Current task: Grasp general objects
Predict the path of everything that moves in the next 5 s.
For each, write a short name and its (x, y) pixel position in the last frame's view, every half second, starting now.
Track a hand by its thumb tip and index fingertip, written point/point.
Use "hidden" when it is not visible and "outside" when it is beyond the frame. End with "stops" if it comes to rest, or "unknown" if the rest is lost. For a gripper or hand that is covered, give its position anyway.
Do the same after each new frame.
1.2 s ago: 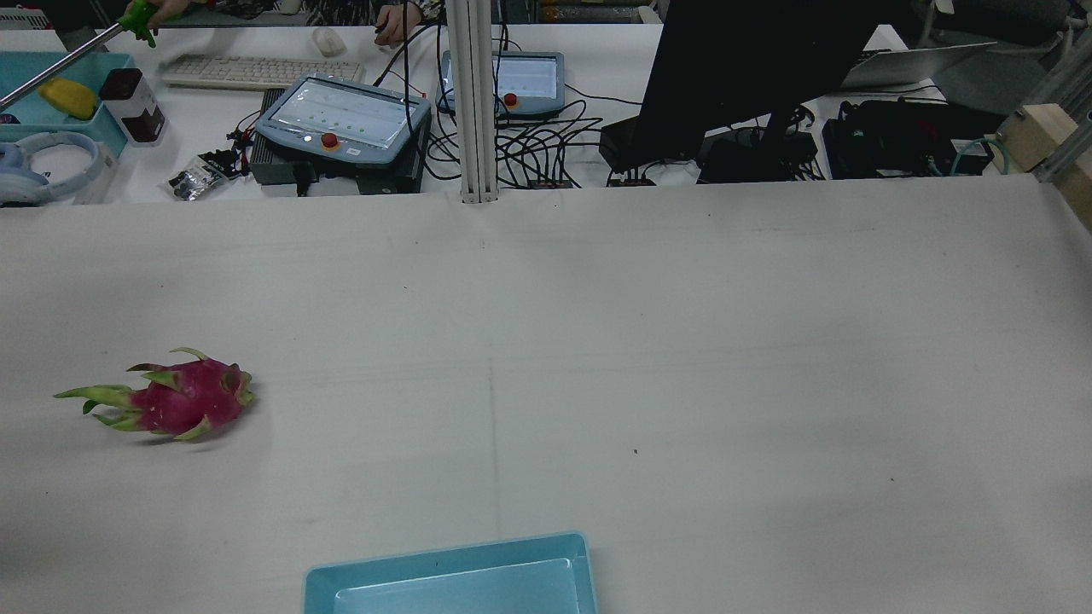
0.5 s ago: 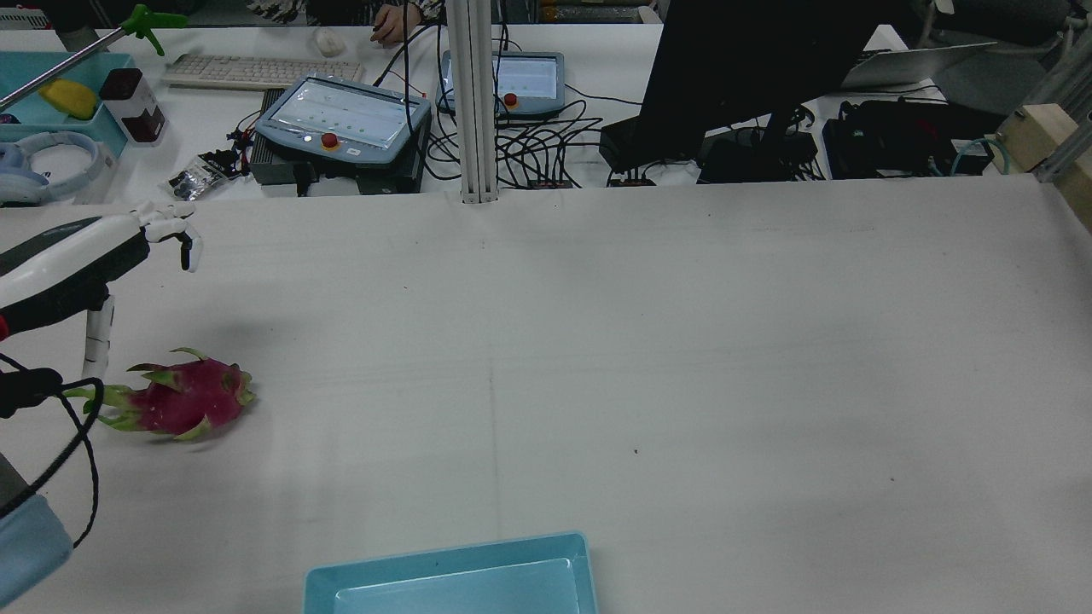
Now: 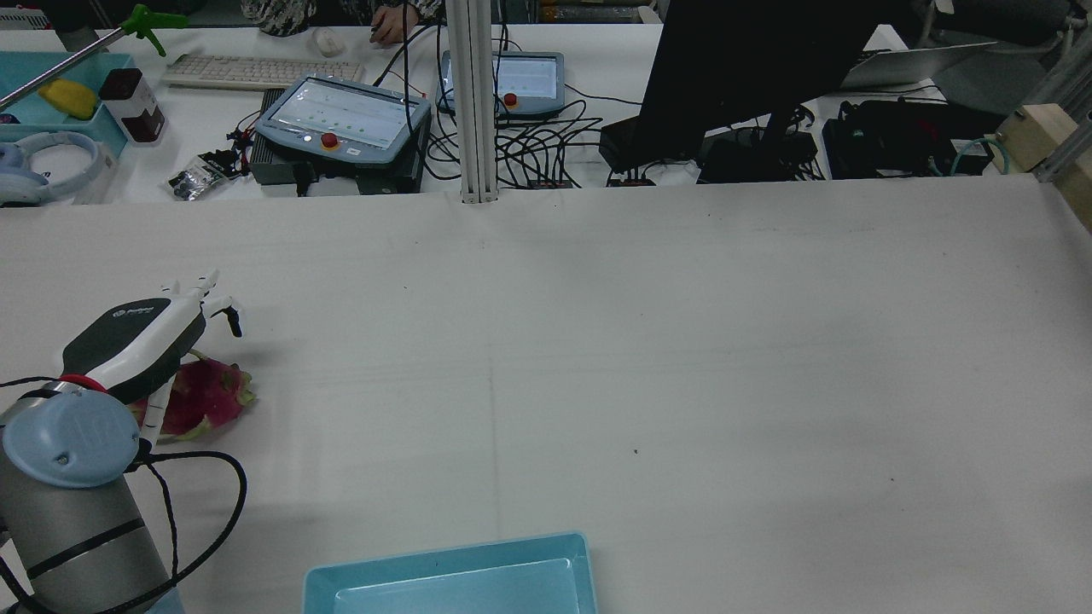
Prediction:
pink dragon fruit: (179, 399) (179, 401) (179, 402) (181, 408) (180, 410) (175, 414) (182, 416) (226, 395) (279, 362) (334, 407) (409, 515)
five-fingered robot hand: (147, 443)/(237, 336) (156, 452)/(243, 352) (164, 460)/(249, 368) (172, 469)/(254, 379) (171, 468)/(247, 379) (168, 467)/(236, 385) (171, 463)/(232, 387) (197, 435)/(255, 359) (222, 403)/(296, 320) (246, 452)/(348, 356) (302, 556)/(427, 457)

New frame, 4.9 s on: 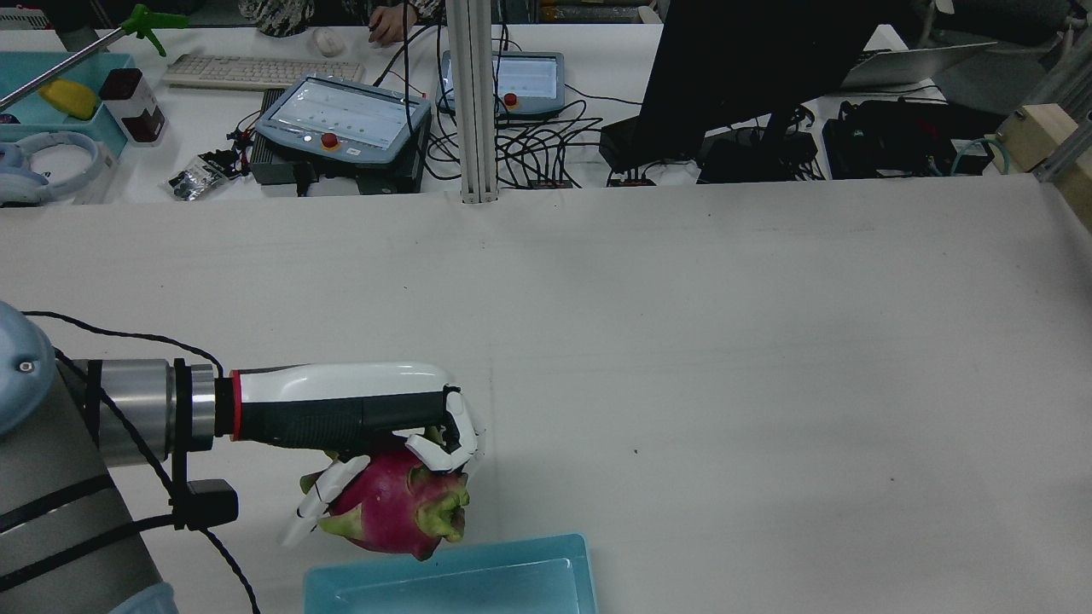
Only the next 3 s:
pink dragon fruit: (392, 500) (456, 560) (483, 594) (486, 612) hidden hidden hidden
five-fingered robot hand: (288, 542)/(408, 440) (342, 594)/(481, 506) (374, 612)/(519, 563) (392, 612)/(534, 612) (317, 556)/(571, 460) (200, 377)/(407, 263) (97, 210)/(249, 92)

